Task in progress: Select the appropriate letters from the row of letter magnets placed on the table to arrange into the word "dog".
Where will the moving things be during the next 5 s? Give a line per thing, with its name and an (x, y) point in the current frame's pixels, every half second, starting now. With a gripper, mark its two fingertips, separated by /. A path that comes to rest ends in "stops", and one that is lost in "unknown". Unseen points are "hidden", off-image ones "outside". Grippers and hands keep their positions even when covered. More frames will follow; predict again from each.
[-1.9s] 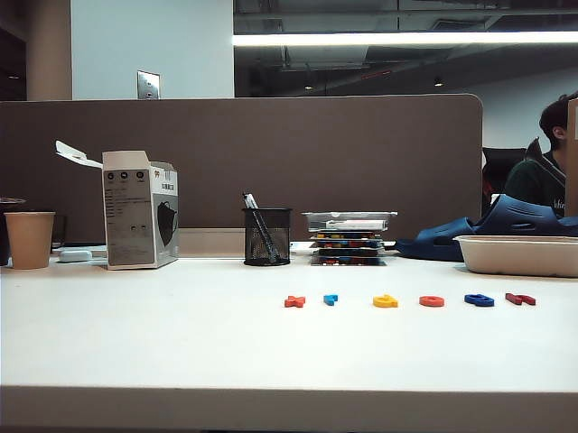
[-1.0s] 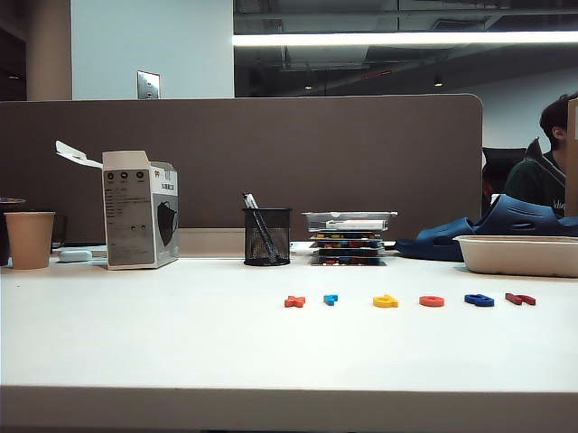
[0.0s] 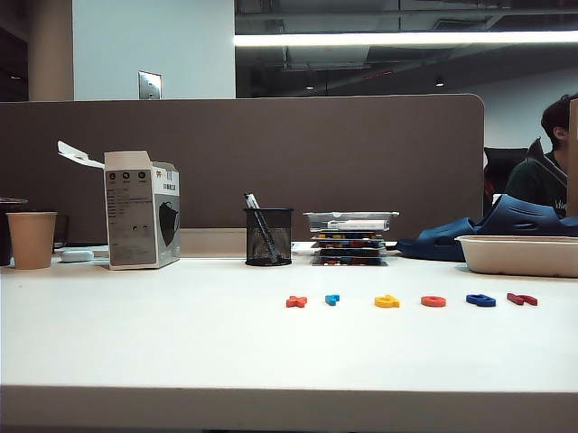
robot's right gripper: outside outside outside outside outside outside outside outside (426, 13)/(429, 15) (391, 189)/(415, 194) (355, 238)/(388, 241)

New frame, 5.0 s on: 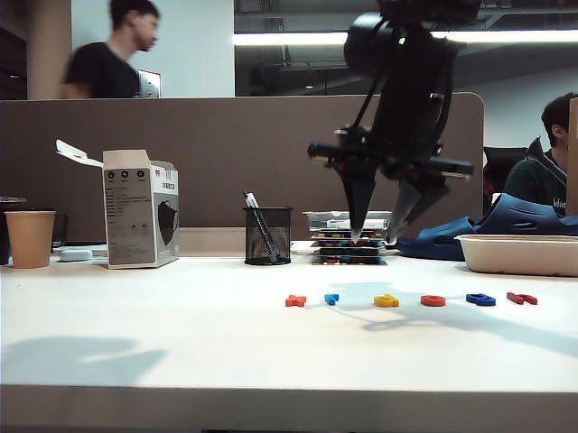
yellow letter d: (386, 301) (386, 301) (386, 301) (386, 301) (390, 301) (390, 301) (390, 301) (394, 302) (388, 274) (363, 278) (354, 306)
robot's right gripper: (355, 236)/(388, 239) (365, 290)/(401, 290) (365, 299)/(402, 299) (367, 301)/(402, 301) (376, 302)/(399, 302) (378, 302)/(397, 302) (378, 302)/(398, 302) (383, 303)/(403, 303) (379, 270)/(400, 270) (346, 275)/(369, 277) (350, 298)/(375, 299)

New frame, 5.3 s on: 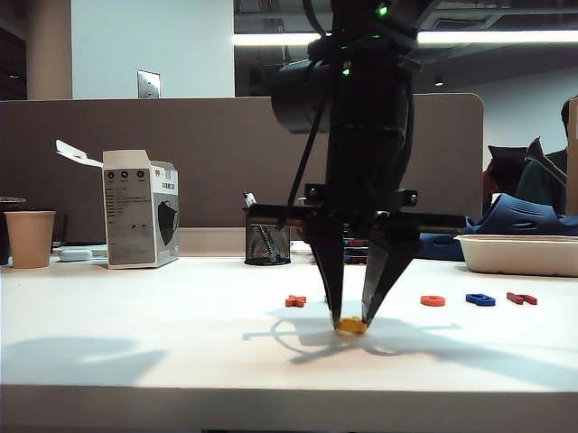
robot's right gripper: (339, 320)/(364, 321) (346, 326)/(372, 327) (344, 326)/(374, 327) (337, 326)/(380, 326) (325, 297)/(379, 300) (344, 255)/(392, 254) (404, 253)/(449, 252) (407, 291)/(451, 291) (407, 290)/(451, 291) (405, 292)/(449, 294) (407, 300)/(451, 301)

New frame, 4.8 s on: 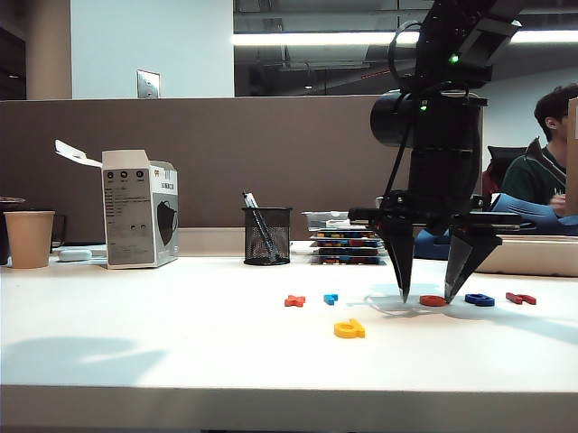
red letter o: (432, 301) (432, 301) (433, 301) (435, 301) (442, 301) (442, 301) (442, 301) (443, 301) (443, 271) (421, 268) (405, 283)
robot's right gripper: (404, 299)/(447, 300) (412, 301)/(450, 302) (419, 300)/(457, 301) (422, 301)/(459, 302) (426, 301)/(453, 302) (428, 301)/(449, 302) (428, 301)/(450, 302) (431, 300)/(453, 301) (433, 264)/(455, 265) (405, 266)/(428, 267) (384, 272)/(408, 272)

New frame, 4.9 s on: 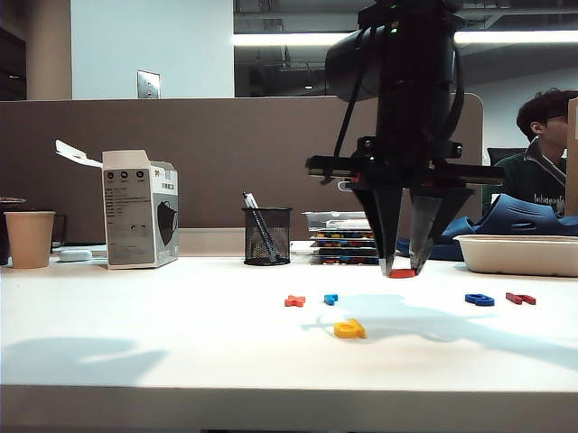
red letter o: (402, 273) (413, 311) (401, 324) (399, 328) (406, 330) stops
robot's right gripper: (389, 270)/(412, 271) (399, 311)/(425, 310) (383, 323)/(407, 324) (389, 329)/(414, 330) (395, 332)/(420, 333) (396, 335)/(435, 336) (386, 333)/(440, 334) (366, 290)/(416, 292) (424, 261)/(468, 259) (450, 251)/(491, 250) (445, 271)/(485, 271)

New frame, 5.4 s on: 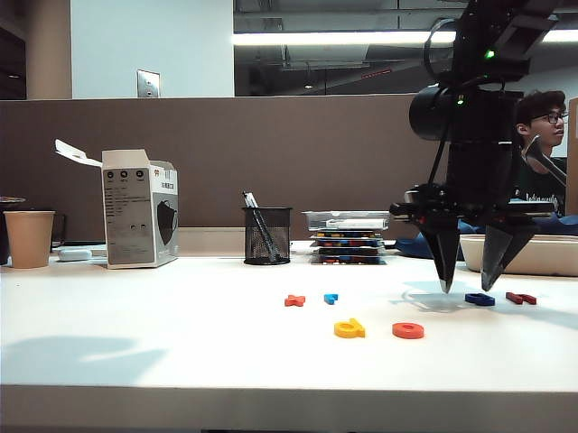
dark blue letter g: (480, 300) (480, 300) (480, 300) (480, 300) (480, 300) (481, 300) (480, 300) (480, 300) (475, 285) (471, 269) (462, 275)
robot's right gripper: (446, 289)/(486, 288) (459, 291)/(500, 292) (461, 294)/(503, 295) (462, 298)/(503, 299) (469, 302)/(500, 302) (469, 302)/(494, 302) (473, 302)/(490, 302) (473, 302)/(489, 302) (471, 267)/(488, 268) (468, 267)/(487, 269) (462, 277)/(483, 279)

